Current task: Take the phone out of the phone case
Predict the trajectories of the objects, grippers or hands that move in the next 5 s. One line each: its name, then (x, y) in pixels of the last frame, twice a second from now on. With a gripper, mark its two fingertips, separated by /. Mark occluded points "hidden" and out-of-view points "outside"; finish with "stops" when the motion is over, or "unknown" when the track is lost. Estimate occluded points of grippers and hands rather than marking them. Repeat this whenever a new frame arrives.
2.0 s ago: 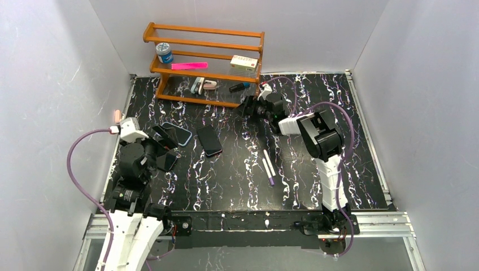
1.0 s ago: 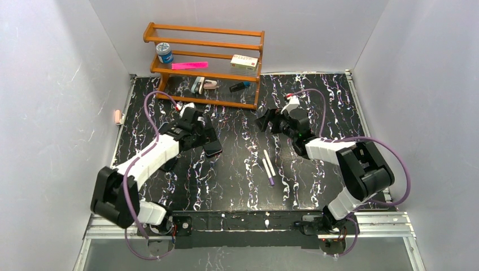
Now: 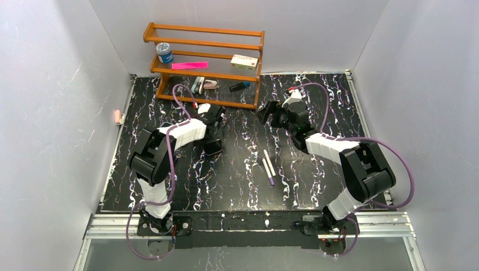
black phone: (210, 141) (210, 141) (214, 145) (221, 145) (223, 145) (226, 141) (232, 131) (235, 127) (233, 127) (231, 127) (227, 125)
black phone case: (210, 141) (210, 141) (214, 145) (221, 145) (223, 145) (226, 141) (232, 131) (235, 127) (233, 127) (231, 127) (227, 125)
left gripper: (224, 129)/(214, 137) (225, 131)/(215, 138) (225, 140)/(216, 148) (226, 142)/(219, 153) (227, 141)/(221, 150) (225, 133)/(219, 146) (221, 128)/(214, 142) (227, 125)/(215, 138) (229, 122)/(220, 131) (230, 121)/(223, 126) (225, 119)/(221, 124)
right gripper: (257, 112)/(263, 124) (254, 116)/(259, 127) (244, 135)/(251, 143) (236, 150)/(244, 156) (233, 151)/(238, 157) (233, 148)/(236, 153) (241, 140)/(244, 144) (245, 137)/(248, 140) (244, 137)/(247, 140) (242, 136)/(245, 140) (240, 134)/(243, 138)

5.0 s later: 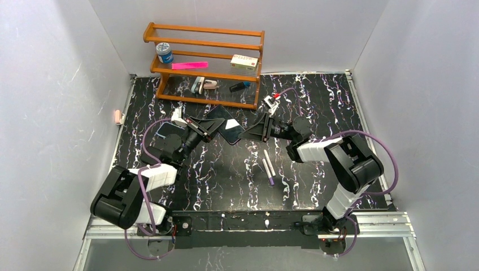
black phone: (227, 125) (225, 125) (223, 126) (221, 125) (218, 124) (215, 125) (211, 127) (213, 129) (215, 131) (216, 134) (216, 135)
black phone case: (227, 125) (225, 125) (223, 126) (221, 125) (218, 124) (215, 125) (211, 127) (213, 129) (215, 131) (216, 134) (216, 135)
left gripper: (225, 119)/(221, 124) (224, 121)/(220, 127) (220, 121)/(217, 127) (218, 120)/(215, 125) (215, 119)/(212, 124) (212, 120)/(209, 125) (208, 123)/(205, 128) (212, 125)/(209, 129) (215, 128)/(211, 130) (217, 131)/(212, 133) (217, 132)/(213, 135)
right gripper: (239, 134)/(242, 138) (235, 138)/(231, 144) (234, 138)/(231, 144) (234, 138)/(229, 144) (232, 136)/(227, 144) (233, 132)/(227, 145) (234, 132)/(231, 147) (236, 135)/(235, 150) (236, 137)/(235, 153) (232, 141)/(230, 156) (231, 142)/(228, 157)

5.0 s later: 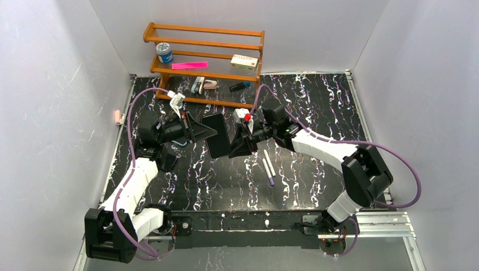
black phone: (216, 135) (215, 136) (214, 135) (213, 137) (213, 137) (213, 136) (211, 134) (210, 131) (210, 127) (212, 126) (210, 124)
black phone case: (216, 135) (215, 136) (214, 135) (213, 137) (213, 137) (213, 136) (211, 134) (210, 131) (210, 127) (212, 126) (210, 124)
left gripper: (217, 133)/(213, 135) (216, 133)/(212, 135) (216, 132)/(211, 134) (216, 133)/(212, 135) (215, 133)/(211, 136) (215, 131)/(210, 134) (214, 129)/(210, 132) (213, 125)/(209, 129) (211, 121)/(208, 125) stops
right gripper: (231, 142)/(228, 157) (229, 144)/(227, 158) (227, 145)/(225, 157) (226, 145)/(225, 159) (225, 147)/(225, 161) (225, 147)/(223, 158) (224, 146)/(221, 156) (223, 141)/(222, 149) (227, 133)/(224, 146) (246, 121)/(233, 133) (234, 134)/(231, 138)

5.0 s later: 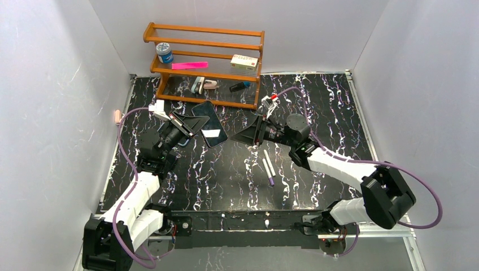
black phone: (210, 124) (210, 122) (210, 123) (211, 123) (215, 122) (218, 122) (222, 119) (228, 111) stops
black phone case: (210, 124) (210, 122) (210, 123) (211, 123) (215, 122) (218, 122) (222, 119) (228, 111) stops
left gripper: (210, 118)/(206, 122) (209, 115)/(205, 121) (209, 116)/(205, 121) (210, 116)/(206, 121) (215, 115)/(210, 121) (218, 117)/(212, 123) (220, 126)/(211, 136) (219, 133)/(208, 148) (224, 134)/(212, 148) (226, 132)/(215, 145) (226, 126)/(219, 137)
right gripper: (234, 135)/(231, 138) (231, 137)/(228, 140) (232, 135)/(229, 139) (231, 135)/(229, 138) (224, 134)/(228, 136) (223, 131)/(227, 134) (227, 127)/(230, 129) (232, 120)/(236, 123) (232, 120)/(236, 123) (232, 121)/(236, 124) (233, 124)/(237, 127)

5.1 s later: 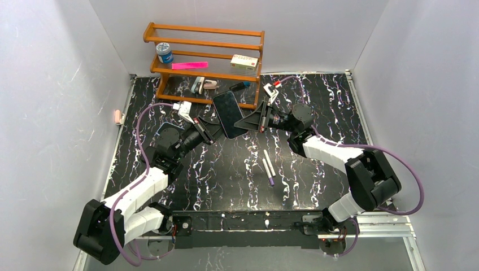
black phone: (231, 115) (235, 126) (259, 118) (266, 124) (261, 129) (258, 129) stops
black phone case: (230, 115) (213, 100) (226, 117) (237, 129) (240, 131) stops
left gripper: (226, 125)/(220, 135) (216, 116)/(212, 122) (226, 126)/(223, 130) (235, 133)/(232, 136) (238, 133)/(234, 137) (238, 129)/(234, 137) (225, 122)/(222, 133) (205, 123)/(199, 133) (195, 128)/(187, 138) (187, 125)/(178, 134) (183, 119)/(173, 128)
right gripper: (234, 124)/(237, 127) (240, 134)/(244, 136) (260, 126)/(263, 129) (266, 130)/(269, 133) (261, 134)/(265, 137) (260, 131)/(263, 137) (259, 124)/(259, 136) (256, 119)/(256, 133) (262, 119)/(261, 135) (269, 122)/(271, 137) (268, 123)/(274, 136)

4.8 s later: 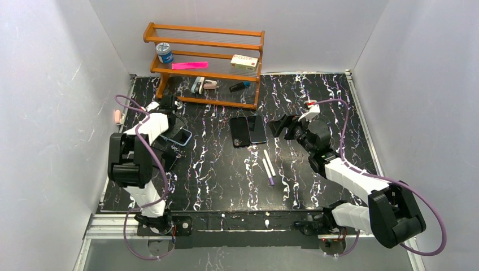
phone in light blue case: (177, 135) (177, 134) (177, 134) (177, 134) (182, 139) (193, 147) (206, 147) (215, 142) (222, 140) (229, 139) (233, 140)
left gripper: (183, 120)/(174, 128) (183, 118)/(173, 127) (182, 118)/(172, 127) (179, 122)/(170, 130) (184, 128)/(173, 139) (196, 136)/(184, 148) (206, 138)/(196, 149) (213, 134)/(204, 149) (216, 131)/(207, 149) (215, 121)/(210, 138) (220, 121)/(214, 135)
right gripper: (269, 123)/(275, 136) (268, 123)/(274, 137) (268, 122)/(274, 137) (267, 124)/(273, 138) (263, 130)/(271, 143) (256, 138)/(267, 149) (235, 151)/(249, 160) (225, 152)/(238, 162) (227, 146)/(236, 154) (236, 143)/(242, 149) (243, 143)/(247, 147)

